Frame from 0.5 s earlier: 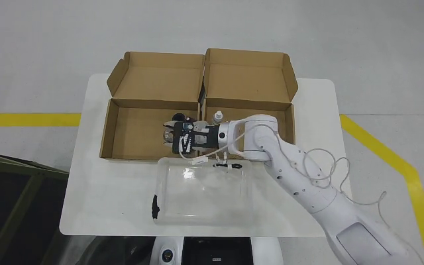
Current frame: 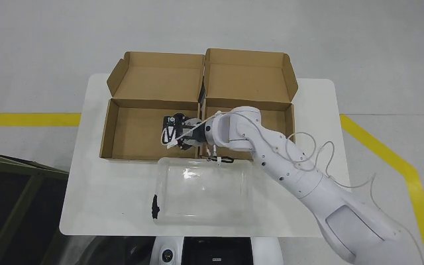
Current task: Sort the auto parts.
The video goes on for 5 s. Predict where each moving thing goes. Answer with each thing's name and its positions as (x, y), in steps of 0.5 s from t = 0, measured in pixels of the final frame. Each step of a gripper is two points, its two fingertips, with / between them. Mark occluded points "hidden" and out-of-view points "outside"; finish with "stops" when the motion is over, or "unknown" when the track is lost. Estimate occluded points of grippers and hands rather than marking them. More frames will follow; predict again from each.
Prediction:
robot's right gripper: (166, 140)/(167, 128) (169, 141)/(170, 130) (170, 143)/(172, 132) (172, 147)/(173, 136) (173, 150)/(174, 134) (161, 148)/(162, 129) (156, 145)/(158, 120) (182, 146)/(190, 113) (231, 145)/(254, 107) (262, 155)/(294, 118) (281, 161)/(316, 127)

